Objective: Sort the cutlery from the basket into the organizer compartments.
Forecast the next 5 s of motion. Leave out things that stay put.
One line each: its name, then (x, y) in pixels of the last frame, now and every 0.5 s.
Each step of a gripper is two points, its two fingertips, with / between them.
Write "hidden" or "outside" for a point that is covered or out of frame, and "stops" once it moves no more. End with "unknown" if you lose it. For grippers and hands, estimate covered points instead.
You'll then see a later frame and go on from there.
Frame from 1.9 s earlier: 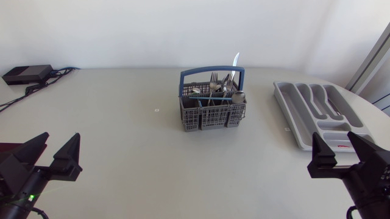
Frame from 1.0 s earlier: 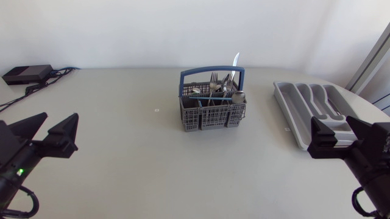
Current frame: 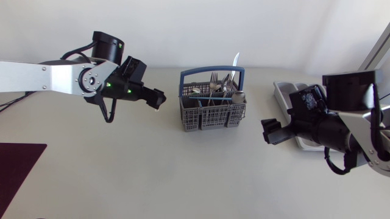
gray cutlery basket with blue handle: (212, 102) (212, 102) (212, 102) (197, 117) (190, 130) (190, 134) (190, 134) (191, 130) (192, 125) stops
blue chopstick: (202, 108) (202, 108) (202, 108) (186, 125) (177, 140) (175, 146) (175, 146) (176, 141) (177, 134) stops
blue chopstick: (214, 99) (214, 99) (214, 99) (200, 113) (193, 127) (192, 133) (192, 133) (195, 128) (197, 123) stops
large metal spoon: (235, 105) (235, 105) (234, 105) (222, 122) (216, 138) (216, 144) (216, 144) (216, 141) (215, 136) stops
shiny metal spoon: (222, 94) (222, 94) (222, 94) (210, 108) (205, 121) (205, 127) (205, 127) (207, 123) (207, 119) stops
robot's left gripper: (147, 95)/(166, 104) (171, 82)/(187, 91) (183, 84)/(187, 86) (170, 93)/(173, 95) (152, 114)/(158, 120) (122, 110)/(134, 123) (143, 145)/(145, 147) (156, 143)/(156, 143) (156, 136)/(157, 136) (141, 127)/(146, 134) (153, 128)/(160, 146)
robot's right gripper: (261, 124)/(288, 113) (253, 130)/(278, 119) (253, 131)/(277, 120) (253, 129)/(278, 118) (252, 128)/(277, 115) (246, 138)/(268, 125) (239, 143)/(242, 141) (232, 144)/(232, 144) (230, 140)/(230, 140) (239, 136)/(245, 131) (238, 147)/(254, 133)

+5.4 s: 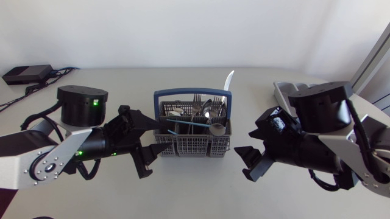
blue chopstick: (177, 134) (177, 134) (176, 125) (175, 115) (168, 105) (174, 103) (207, 113) (226, 117) (230, 120) (239, 124) (289, 108)
robot's left gripper: (164, 131)/(172, 149) (171, 130)/(176, 143) (175, 133)/(176, 137) (176, 129)/(176, 129) (164, 94)/(164, 94) (150, 85)/(150, 85) (205, 105)/(205, 105) (220, 99)/(220, 99) (221, 101)/(221, 101) (209, 60)/(226, 70) (185, 43)/(207, 61)
robot's right gripper: (234, 151)/(250, 136) (233, 151)/(249, 136) (233, 151)/(248, 135) (233, 153)/(249, 137) (230, 157)/(246, 138) (232, 147)/(249, 125) (228, 149)/(245, 122) (220, 138)/(233, 118) (223, 131)/(225, 127) (234, 139)/(235, 139) (282, 123)/(283, 123)

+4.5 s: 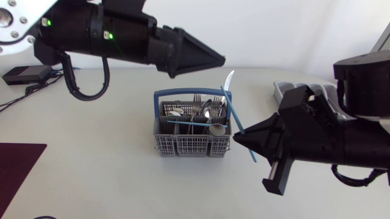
blue chopstick: (239, 124) (289, 108) (298, 112) (306, 117) (305, 124) (305, 128) stops
large metal spoon: (215, 136) (215, 136) (215, 136) (215, 136) (215, 136) (215, 136) (215, 136) (215, 136) (215, 135) (219, 125) (227, 120)
robot's left gripper: (209, 60)/(226, 70) (185, 43)/(207, 61) (184, 86)/(197, 117) (178, 102)/(188, 137) (177, 111)/(187, 147) (180, 120)/(189, 156) (177, 128)/(185, 164) (177, 129)/(186, 166) (177, 131)/(185, 168) (178, 130)/(186, 167) (180, 126)/(190, 163)
robot's right gripper: (234, 139)/(235, 139) (282, 123)/(283, 123) (301, 121)/(301, 121) (301, 125)/(302, 125) (297, 127)/(304, 127) (276, 107)/(290, 103) (236, 122)/(248, 110) (219, 135)/(228, 123) (214, 136)/(216, 133) (217, 127)/(218, 126) (234, 101)/(234, 101)

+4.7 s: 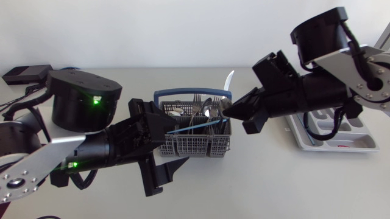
large metal spoon: (222, 119) (231, 122) (240, 125) (242, 128) (242, 130) (241, 126) (238, 117) (238, 110) (242, 104) (246, 98) (262, 96)
robot's left gripper: (178, 128)/(188, 165) (186, 124)/(196, 161) (206, 127)/(214, 164) (211, 142)/(215, 176) (213, 151)/(215, 172) (215, 161)/(215, 165) (215, 159)/(215, 159) (220, 148)/(220, 148) (225, 149)/(225, 149) (226, 143)/(226, 143) (229, 131)/(234, 157)
robot's right gripper: (223, 114)/(223, 114) (241, 105)/(241, 105) (250, 124)/(250, 124) (248, 134)/(248, 134) (249, 136)/(249, 136) (251, 133)/(251, 133) (261, 143)/(260, 122) (240, 159)/(249, 128) (223, 136)/(231, 118) (220, 127)/(222, 123) (221, 125)/(221, 125)

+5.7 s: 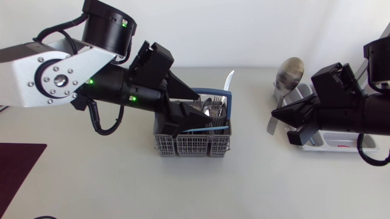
large metal spoon: (284, 94) (313, 89) (319, 88) (316, 91) (315, 92) (315, 99) (314, 102) (313, 103) hidden hidden hidden
robot's left gripper: (199, 102)/(212, 128) (192, 94)/(208, 122) (190, 99)/(205, 128) (196, 104)/(212, 136) (198, 108)/(213, 141) (199, 109)/(214, 142) (195, 106)/(211, 138) (193, 97)/(210, 125) (193, 104)/(209, 126) (200, 104)/(212, 119) (205, 106)/(210, 113)
robot's right gripper: (271, 115)/(271, 115) (313, 104)/(313, 104) (317, 103)/(317, 103) (320, 98)/(320, 98) (315, 104)/(315, 104) (310, 106)/(315, 106) (311, 91)/(329, 90) (295, 101)/(315, 96) (280, 114)/(300, 107) (259, 133)/(279, 119) (246, 141)/(265, 123)

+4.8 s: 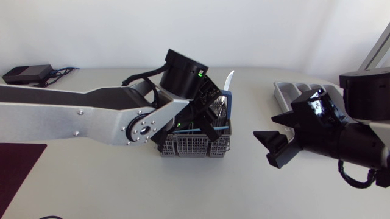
shiny metal spoon: hidden hidden hidden hidden (207, 104) (213, 114) (215, 116) (216, 117) (216, 118) (237, 113) (272, 104)
robot's left gripper: (204, 104)/(211, 113) (209, 109)/(212, 112) (211, 109)/(213, 110) (208, 78)/(210, 80) (200, 92)/(202, 93) (200, 97)/(202, 98) (202, 100)/(204, 101) (203, 102)/(204, 103) (202, 99)/(208, 103) (192, 67)/(211, 74) (180, 68)/(198, 79)
robot's right gripper: (253, 136)/(272, 121) (242, 145)/(260, 126) (240, 149)/(258, 130) (236, 152)/(254, 130) (227, 144)/(248, 118) (213, 132)/(229, 113) (207, 121)/(217, 110) (211, 117)/(212, 115) (212, 119)/(212, 118) (225, 122)/(226, 121) (284, 107)/(285, 107)

